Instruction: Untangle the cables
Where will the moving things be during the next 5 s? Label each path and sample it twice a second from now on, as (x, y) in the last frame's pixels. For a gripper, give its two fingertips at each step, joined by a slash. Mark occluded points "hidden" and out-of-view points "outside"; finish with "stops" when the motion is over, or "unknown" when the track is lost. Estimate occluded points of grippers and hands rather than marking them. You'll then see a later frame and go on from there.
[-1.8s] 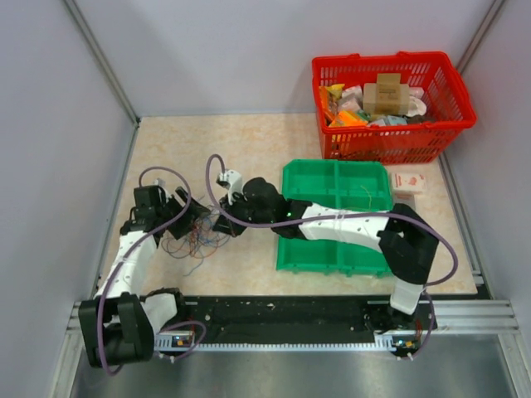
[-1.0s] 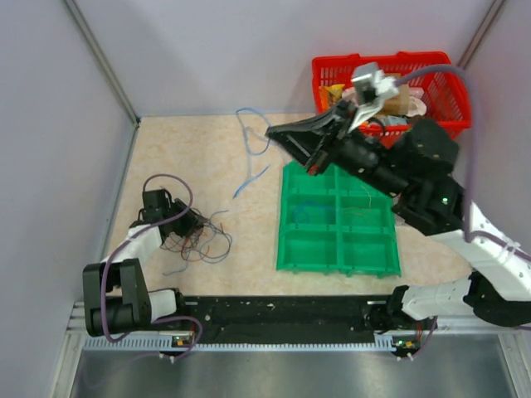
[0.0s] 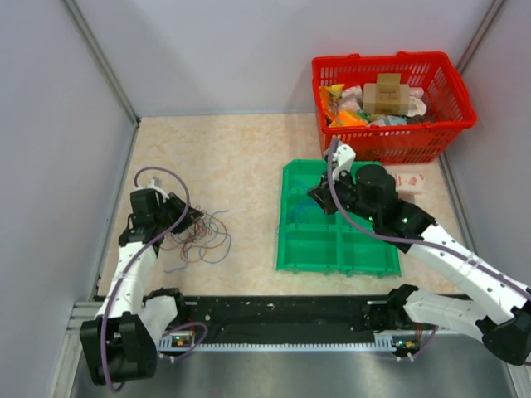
blue cable: (297, 212) (306, 212) stops
dark purple cable: (201, 236) (201, 235) (202, 233) (207, 231) (207, 231) (207, 231) (208, 231) (208, 231) (220, 208) (292, 159) (377, 140)
robot's left gripper: (198, 217)/(202, 213) (198, 216)/(202, 212) (197, 214)/(201, 210) (197, 216)/(201, 212) (187, 221)/(201, 209) (188, 226)/(201, 215) (197, 224)/(206, 214) (202, 225)/(206, 221) (204, 230)/(204, 230) stops
robot's right gripper: (308, 191)/(308, 191) (334, 187)/(334, 187) (330, 201)/(330, 201) (317, 217)/(317, 217) (303, 207)/(315, 202) (221, 221)/(235, 216) (213, 211)/(219, 212) (222, 219)/(222, 219) (235, 173)/(235, 173) (318, 116)/(318, 116) (376, 111)/(376, 111)

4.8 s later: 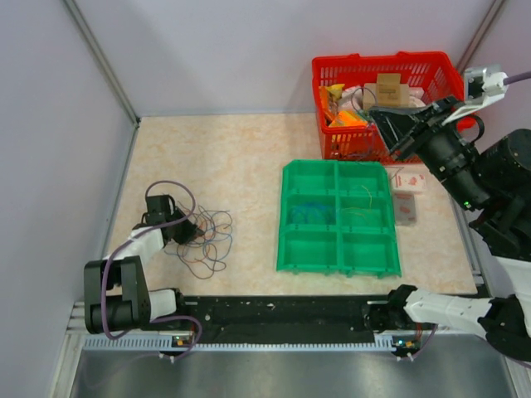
dark purple cable: (368, 133) (395, 156) (412, 182) (375, 221) (366, 249) stops
robot's left gripper: (202, 232)/(202, 232) (202, 229)/(202, 229) (203, 230)/(203, 230) (203, 230)/(203, 230) (203, 229)/(203, 229) (203, 228)/(205, 227) (202, 229)/(207, 223) (200, 227)/(211, 217) (197, 226)/(207, 217) (202, 227)/(204, 225) (201, 226)/(202, 225)
robot's right gripper: (369, 106)/(369, 106) (399, 121)/(399, 121) (424, 144)/(424, 144) (395, 168)/(395, 168) (379, 224)/(379, 224) (366, 251)/(366, 251) (356, 241)/(375, 247) (334, 234)/(362, 232) (243, 211)/(264, 202) (203, 221)/(218, 213) (208, 218)/(208, 218)

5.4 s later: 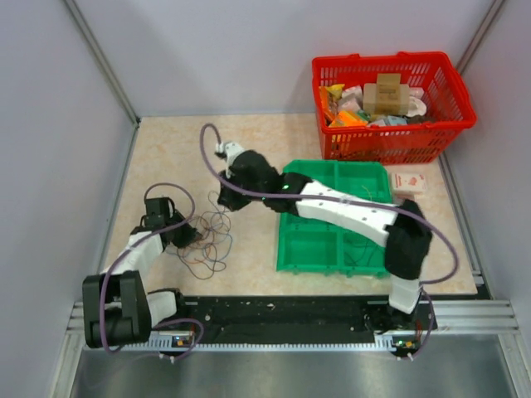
dark purple cable: (211, 216) (269, 163) (312, 169) (324, 196) (323, 207) (318, 217) (319, 217) (318, 228) (316, 243) (315, 246) (312, 245)
robot's right gripper: (219, 202)/(219, 202) (293, 106)/(293, 106) (322, 161)/(322, 161) (352, 174)/(352, 174) (335, 194)/(335, 194) (330, 202)/(330, 202) (330, 201)/(330, 201) (328, 206)/(328, 206) (334, 228)/(334, 228) (338, 229)/(338, 229) (320, 231)/(320, 231)

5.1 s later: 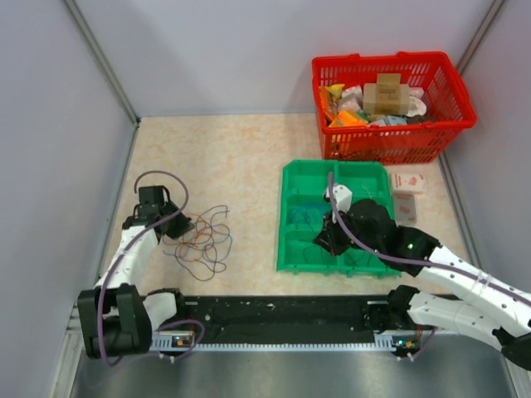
dark purple cable: (311, 245) (304, 249) (301, 252) (304, 250) (307, 252) stops
orange cable: (197, 237) (196, 237) (196, 237) (196, 237) (194, 234) (165, 193) (182, 143) (212, 156) (234, 171) (255, 180) (272, 191)
blue cable: (206, 240) (206, 240) (206, 240) (206, 240) (206, 240) (211, 235) stops
robot's left gripper: (193, 226)/(193, 226) (190, 215)/(190, 215) (186, 221)/(196, 212) (187, 232)/(198, 222) (193, 225)/(193, 225) (128, 165)/(128, 165) (168, 127)/(168, 127) (189, 121)/(189, 121) (257, 159)/(257, 159) (267, 175)/(267, 175) (268, 171)/(268, 171)
robot's right gripper: (314, 239)/(314, 239) (312, 257)/(312, 257) (325, 246)/(325, 246) (314, 244)/(316, 243) (296, 231)/(315, 219) (265, 218)/(284, 201) (248, 209)/(261, 187) (228, 182)/(240, 159) (284, 175)/(296, 153) (275, 198)/(275, 178) (266, 223)/(264, 202)

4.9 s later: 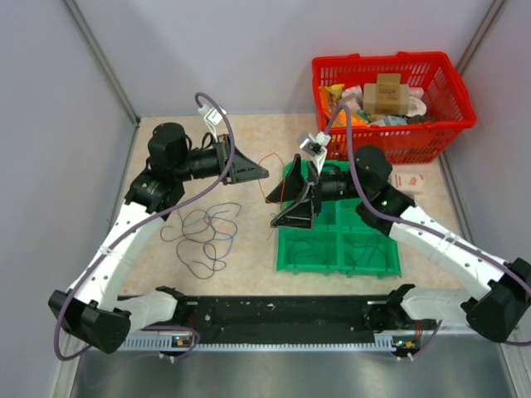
orange cable: (272, 187) (266, 201) (293, 154) (305, 174) (309, 176) (313, 178) (315, 179) (319, 179) (321, 179) (321, 177) (316, 175)
robot's left gripper: (268, 172)/(268, 172) (264, 167)/(265, 166) (192, 170)/(215, 162) (197, 206)/(217, 198) (188, 211)/(210, 199) (190, 224)/(212, 212) (201, 229)/(216, 221) (206, 226)/(222, 217) stops
robot's right gripper: (269, 222)/(265, 200) (265, 199)/(265, 199) (292, 132)/(292, 132) (305, 160)/(305, 160) (314, 181)/(314, 181) (309, 186)/(319, 185) (307, 180)/(326, 177) (332, 179)/(349, 184) (333, 174)/(344, 185) (340, 173)/(340, 174) (330, 171)/(330, 171)

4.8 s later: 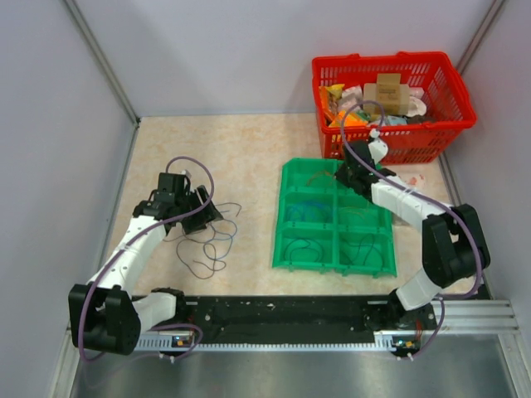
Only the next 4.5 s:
orange cable: (321, 176) (306, 175) (300, 175) (307, 175) stops
black cable: (201, 240) (201, 240) (201, 240) (201, 240) (201, 240) (201, 240) (201, 240) (206, 235) (234, 200) (242, 188)
blue cable: (212, 231) (212, 231) (212, 231) (212, 231) (212, 231) (212, 231) (212, 231) (214, 233) (220, 235) (223, 235)
robot's left gripper: (206, 226)/(221, 217) (206, 225)/(221, 216) (205, 224)/(220, 216) (201, 227)/(222, 216) (202, 235)/(218, 226) (189, 244)/(205, 228) (192, 244)/(204, 231) (192, 240)/(207, 225) (214, 194)/(229, 195) (255, 187)/(266, 196)
robot's right gripper: (339, 174)/(339, 174) (308, 170)/(308, 170) (303, 175)/(303, 175) (318, 176)/(319, 177) (269, 184)/(290, 179) (239, 198)/(252, 197) (235, 212)/(243, 211) (244, 199)/(244, 199) (258, 107)/(258, 107) (250, 117)/(250, 117)

